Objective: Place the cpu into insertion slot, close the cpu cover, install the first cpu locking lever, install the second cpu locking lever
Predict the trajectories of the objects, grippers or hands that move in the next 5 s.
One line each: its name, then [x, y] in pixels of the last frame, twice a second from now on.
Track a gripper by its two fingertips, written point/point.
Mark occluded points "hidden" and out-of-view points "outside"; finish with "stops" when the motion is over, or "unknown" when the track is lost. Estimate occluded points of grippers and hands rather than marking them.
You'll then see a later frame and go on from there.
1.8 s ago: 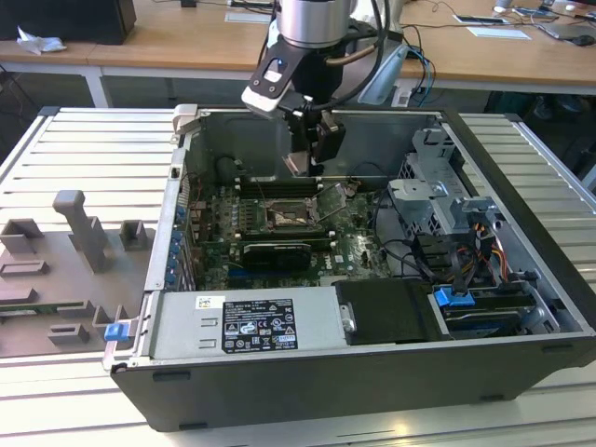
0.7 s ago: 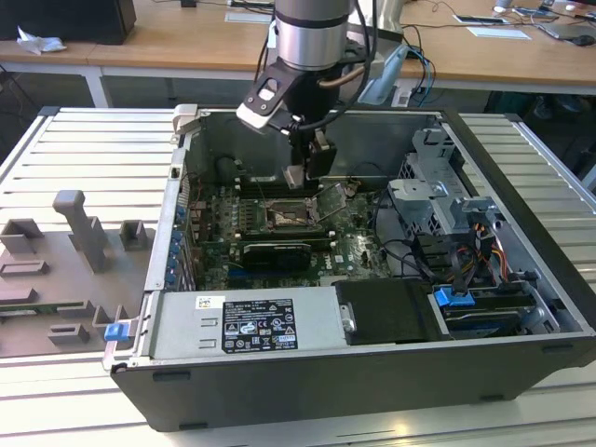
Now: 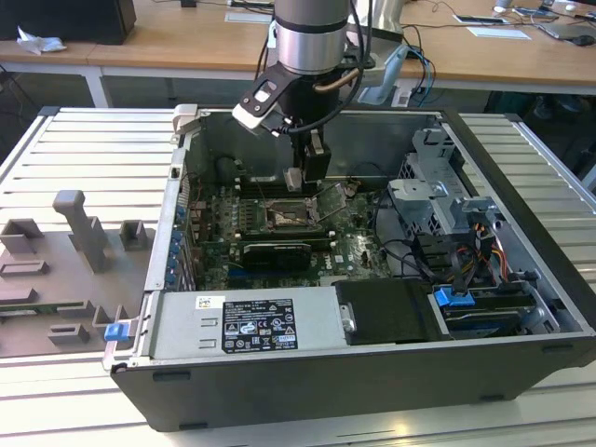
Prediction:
silver cpu chip: [299, 179] [299, 181] [299, 182] [299, 184] [298, 186] [298, 187] [298, 189] [298, 190] [298, 191] [297, 196] [296, 199]
gripper: [308, 193]/[301, 173] [308, 194]/[301, 174] [307, 195]/[301, 175] [307, 197]/[302, 176] [306, 199]/[302, 179] [305, 203]/[301, 182] [305, 204]/[301, 183] [305, 204]/[301, 183] [305, 205]/[301, 185] [303, 211]/[300, 190] [302, 214]/[298, 194]

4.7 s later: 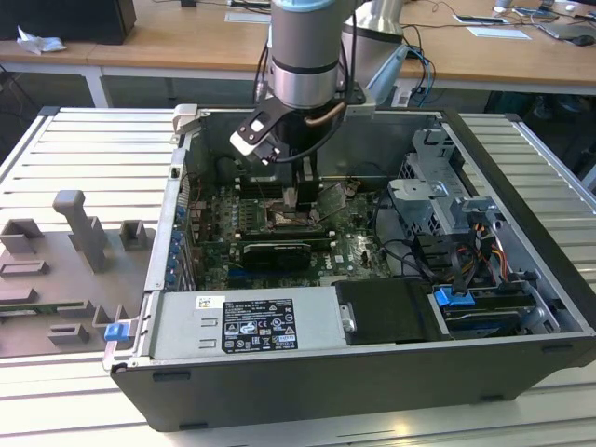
silver cpu chip: [297, 197] [295, 200] [293, 202] [291, 205] [290, 207] [290, 210] stops
gripper: [303, 213]/[299, 192] [301, 214]/[298, 195] [297, 216]/[293, 197] [294, 218]/[291, 199] [293, 221]/[291, 202] [292, 224]/[290, 205] stops

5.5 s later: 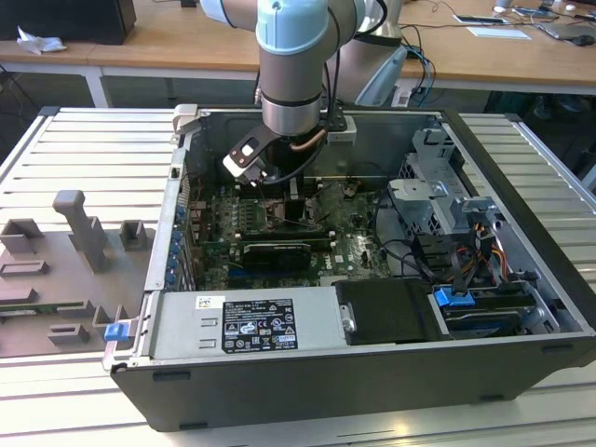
gripper: [292, 226]/[290, 207] [292, 226]/[290, 204] [292, 221]/[290, 201] [292, 215]/[291, 205] [291, 209]/[291, 209] [291, 208]/[291, 208] [296, 208]/[296, 208] [300, 207]/[300, 206] [302, 189]/[302, 189] [314, 190]/[314, 189] [323, 190]/[323, 190]

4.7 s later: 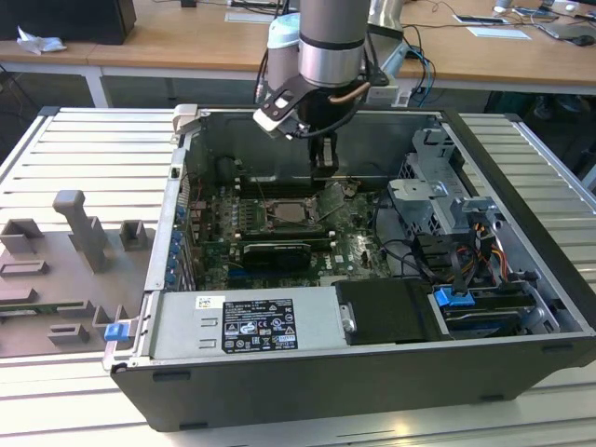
metal cpu cover: [329, 202] [329, 202] [329, 202] [329, 202] [329, 202] [329, 202] [328, 202] [327, 200] [315, 199] [296, 208] [291, 213]
gripper: [319, 190]/[319, 190] [324, 191]/[324, 190] [329, 191]/[329, 191] [339, 191]/[339, 191] [348, 190]/[348, 190] [354, 190]/[354, 190] [354, 194]/[354, 194] [347, 195]/[347, 195] [333, 195]/[333, 195] [313, 198]/[313, 198] [305, 202]/[305, 202]

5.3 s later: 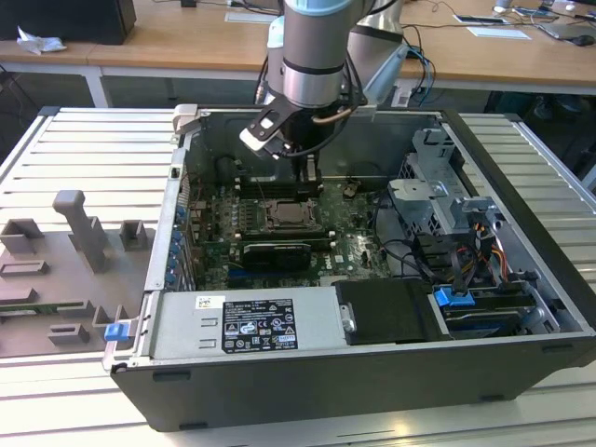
gripper: [300, 202]/[300, 202] [295, 202]/[295, 202] [293, 202]/[293, 201] [294, 189]/[294, 189] stops

